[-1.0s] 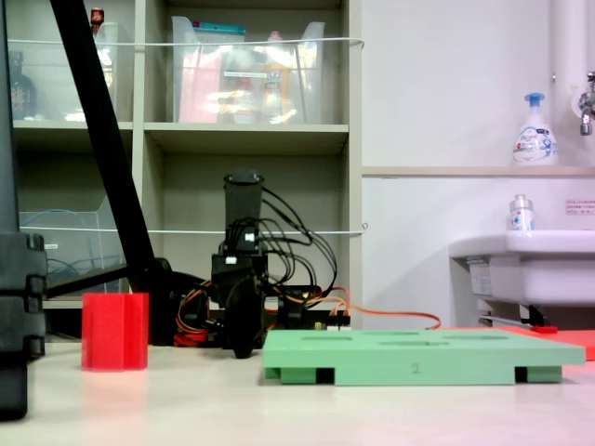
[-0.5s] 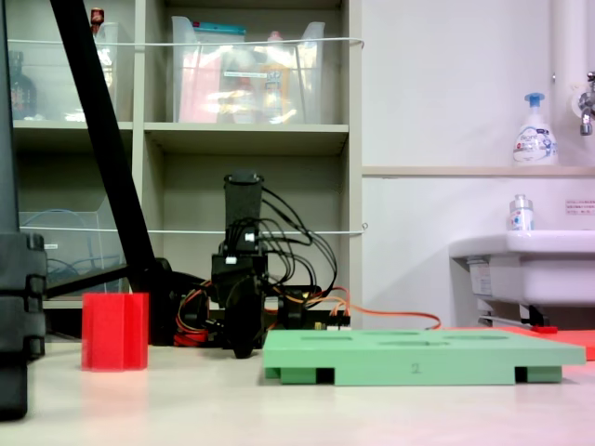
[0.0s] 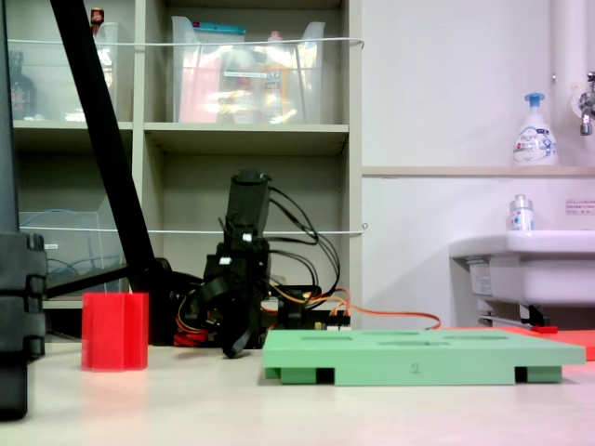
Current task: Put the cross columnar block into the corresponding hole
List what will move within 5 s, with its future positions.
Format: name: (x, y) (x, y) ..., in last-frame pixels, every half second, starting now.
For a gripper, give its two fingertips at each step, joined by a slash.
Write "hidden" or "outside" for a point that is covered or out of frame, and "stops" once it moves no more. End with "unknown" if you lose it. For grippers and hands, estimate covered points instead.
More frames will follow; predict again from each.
red cross-shaped block: (114, 332) (114, 332) (114, 332) (114, 332) (114, 332) (115, 330) (152, 302) (199, 267) (279, 246) (375, 263) (404, 289)
gripper: (224, 399)/(232, 373) (210, 362)/(223, 352) (193, 254)/(212, 241) (179, 273)/(187, 280) (168, 292)/(168, 309) (168, 314)/(166, 330) (169, 305)/(166, 316) (190, 251)/(201, 242) (251, 264)/(309, 263) (326, 274)/(394, 263) (338, 298)/(408, 289)

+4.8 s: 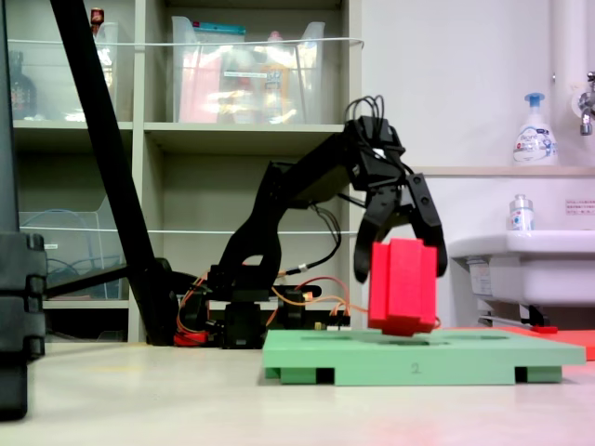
red cross-shaped block: (403, 287) (405, 293) (410, 298) (416, 304) (415, 305) (415, 317) (415, 332) stops
gripper: (337, 298)/(407, 288) (340, 305)/(411, 296) (348, 320)/(420, 309) (351, 320)/(422, 310) (349, 320)/(420, 311) (349, 338)/(421, 329) (350, 346)/(425, 335) (303, 218)/(388, 180) (236, 158)/(252, 99) (236, 335)/(242, 287) (240, 397)/(244, 368)

